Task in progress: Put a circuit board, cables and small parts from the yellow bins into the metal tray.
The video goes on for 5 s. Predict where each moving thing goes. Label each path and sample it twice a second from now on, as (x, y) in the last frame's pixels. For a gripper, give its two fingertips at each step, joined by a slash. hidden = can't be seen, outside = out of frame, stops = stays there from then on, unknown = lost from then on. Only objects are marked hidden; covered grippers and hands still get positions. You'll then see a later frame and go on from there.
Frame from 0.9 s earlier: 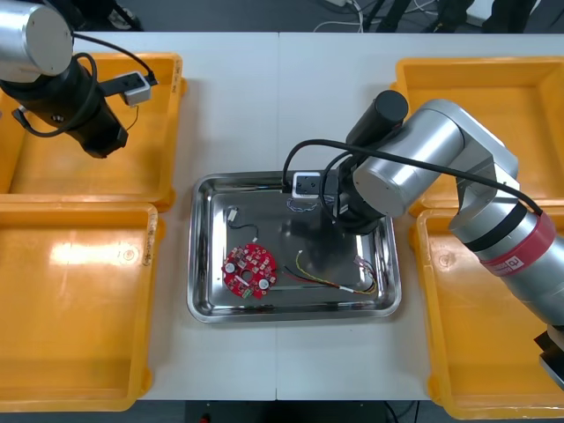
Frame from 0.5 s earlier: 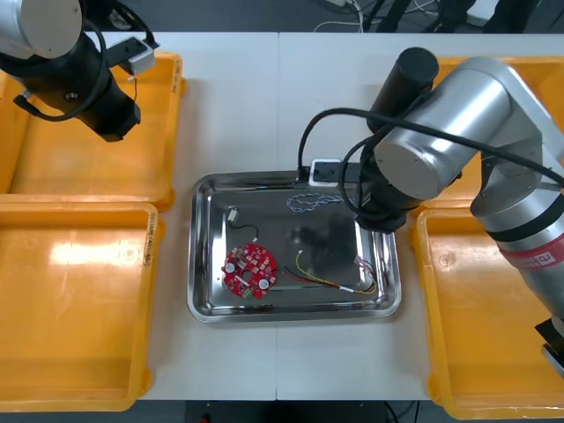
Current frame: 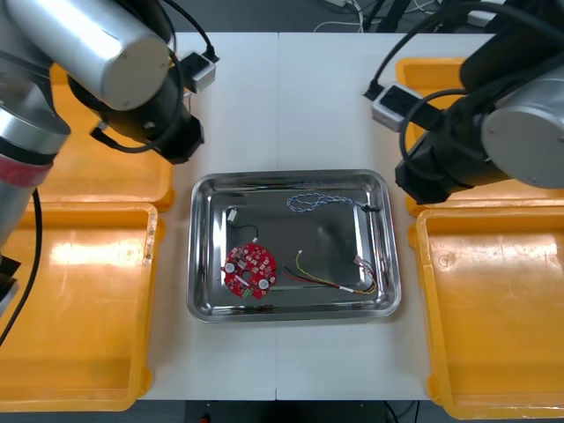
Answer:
short black wire with small silver component: (187, 121) hidden hidden hidden hidden hidden (257, 204) stops
robot's left gripper: (177, 144)/(172, 141) (233, 180)/(227, 178) (252, 208)/(246, 206) (253, 216)/(246, 215) (265, 217)/(239, 211) (260, 222)/(233, 216) (222, 195)/(194, 185) (166, 163)/(135, 155) (112, 145)/(79, 141) (69, 160)/(34, 157) (50, 187)/(16, 187)
robot's right gripper: (400, 182)/(420, 157) (465, 172)/(495, 159) (514, 186)/(550, 186) (531, 204)/outside (539, 209)/outside (542, 219)/outside (540, 222)/outside (539, 225)/outside stops

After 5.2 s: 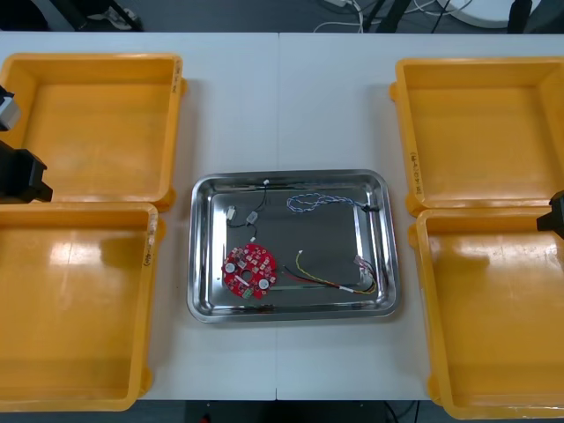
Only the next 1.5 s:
robot's left gripper: (50, 197)/(16, 198) (47, 198)/(14, 200) (51, 217)/(18, 216) (48, 230)/(16, 230)

